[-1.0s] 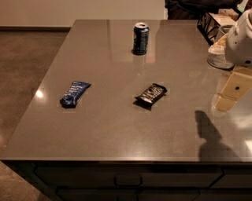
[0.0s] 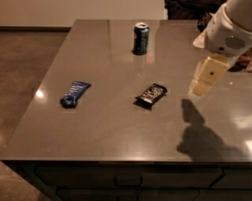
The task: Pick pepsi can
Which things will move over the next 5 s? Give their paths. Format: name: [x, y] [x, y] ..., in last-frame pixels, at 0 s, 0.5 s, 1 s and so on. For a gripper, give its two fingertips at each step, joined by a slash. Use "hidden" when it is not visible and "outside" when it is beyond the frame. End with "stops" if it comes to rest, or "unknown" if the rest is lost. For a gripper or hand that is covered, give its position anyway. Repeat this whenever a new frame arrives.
blue Pepsi can: [141, 38] [141, 38] [141, 38] [141, 38] [141, 38] [141, 38] [141, 38] [139, 38] [136, 38] [134, 31] [130, 22]
robot gripper with tan fingers: [194, 97]/[195, 43] [171, 82]/[182, 37] [155, 64]/[174, 28] [144, 51]/[167, 22] [136, 48]/[159, 21] [129, 45]/[152, 21] [126, 43]/[147, 21] [124, 41]/[142, 23] [127, 38]/[135, 29] [124, 31]/[132, 22] [120, 22]/[128, 13]

